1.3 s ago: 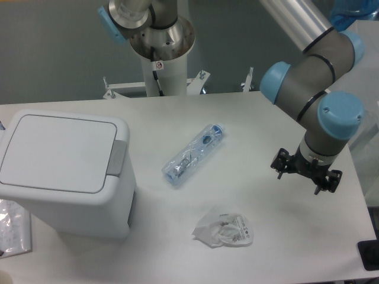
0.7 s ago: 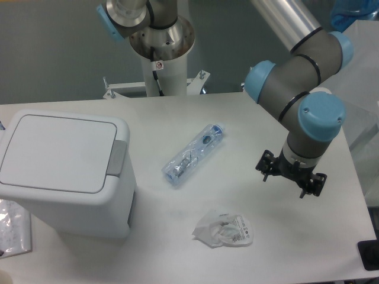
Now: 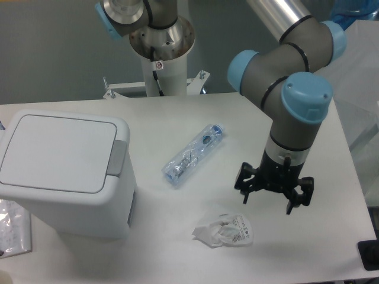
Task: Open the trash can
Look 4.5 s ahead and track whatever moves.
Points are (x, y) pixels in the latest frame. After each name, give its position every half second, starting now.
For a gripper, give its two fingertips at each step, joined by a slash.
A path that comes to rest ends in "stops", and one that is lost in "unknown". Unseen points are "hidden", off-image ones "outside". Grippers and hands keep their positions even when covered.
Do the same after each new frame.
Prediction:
white trash can lid: (58, 153) (58, 153) (58, 153) (58, 153) (58, 153) (55, 150) (10, 125) (8, 130) stops
gripper: (288, 210)/(248, 200) (240, 219)/(197, 206) (201, 200)/(156, 186) (176, 173)/(133, 159) (163, 176)/(122, 161) (160, 178)/(119, 162) (164, 178)/(123, 163) (225, 191)/(182, 180) (316, 207)/(274, 201) (333, 203)/(292, 193)

